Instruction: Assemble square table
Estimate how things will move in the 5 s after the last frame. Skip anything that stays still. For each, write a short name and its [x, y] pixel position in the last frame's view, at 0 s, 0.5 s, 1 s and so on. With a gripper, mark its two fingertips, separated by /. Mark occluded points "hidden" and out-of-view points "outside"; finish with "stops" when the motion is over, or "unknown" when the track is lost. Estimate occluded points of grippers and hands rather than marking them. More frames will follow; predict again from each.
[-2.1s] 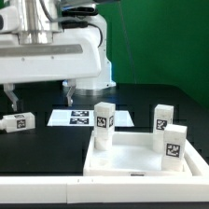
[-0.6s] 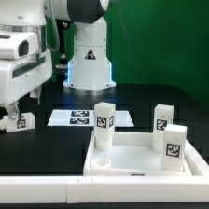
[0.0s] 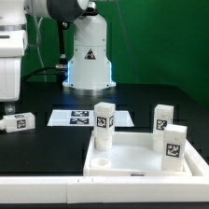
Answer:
white table leg: [18, 122] [18, 122] [17, 121] [18, 120] [21, 121] [27, 124] [29, 125] stops
gripper: [10, 111]/[9, 100] [13, 119]/[13, 107] [13, 126]/[14, 112] [9, 120]/[14, 114] [10, 119]/[21, 115] [18, 117]/[31, 116] [25, 120]/[37, 121] [23, 116]/[49, 116] [29, 112]/[56, 111] [18, 111]/[46, 111] [16, 116]/[43, 116]

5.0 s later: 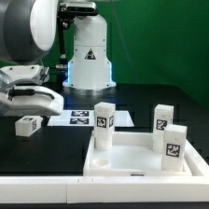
white table leg: [29, 125] [29, 125] [30, 123] [34, 120] [33, 116] [45, 92] [48, 93] [52, 95] [85, 105] [91, 113] [98, 131]
gripper: [16, 116]/[43, 116] [17, 118]/[44, 118] [17, 123]/[42, 124] [26, 121]/[38, 121] [27, 115]/[40, 114] [37, 90]/[52, 88] [49, 86]/[66, 84] [38, 87]/[56, 87] [74, 95]/[93, 95] [84, 107]/[103, 106] [90, 122]/[108, 122]

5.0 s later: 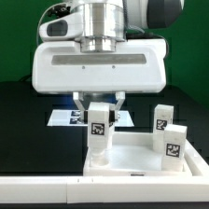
white table leg: [98, 131] [103, 137] [103, 143] [101, 140] [101, 140] [103, 142] [106, 143] [108, 144] stops
gripper: [90, 122]/[108, 122] [94, 128]/[112, 128] [94, 135]/[113, 135] [85, 135]/[122, 135] [89, 135]/[130, 134] [92, 137]/[126, 136] [101, 138]/[117, 139] [108, 140]/[115, 146] [101, 138]/[122, 144] [90, 138]/[130, 138] [91, 139]/[128, 135]

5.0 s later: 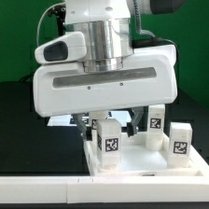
white table leg: [109, 144] [109, 145] [111, 146] [112, 147] [112, 147] [111, 147] [110, 147] stops
white square tabletop with legs: [137, 153] [137, 153] [141, 155] stops
gripper: [91, 139]/[128, 135] [101, 137]/[119, 137] [109, 137]/[116, 142] [98, 135]/[128, 141] [90, 137]/[132, 138] [92, 139]/[130, 135] [102, 137]/[119, 139] [104, 136]/[108, 141] [99, 136]/[120, 142] [93, 136]/[133, 138] [94, 138]/[130, 138]

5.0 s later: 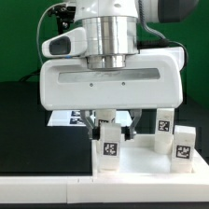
gripper: [94, 138]/[130, 138] [102, 138]/[115, 141] [107, 137]/[111, 142] [93, 136]/[123, 142] [91, 138]/[135, 138] [103, 139]/[122, 139] [105, 138]/[120, 141] [111, 138]/[116, 143] [113, 137]/[111, 143] [108, 136]/[125, 145] [92, 138]/[129, 141]

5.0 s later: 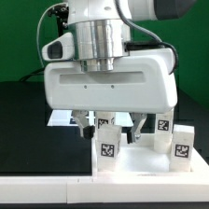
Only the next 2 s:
gripper: [92, 138]/[129, 141] [100, 139]/[120, 142] [109, 138]/[112, 143] [112, 138]/[106, 144] [112, 133]/[120, 145]

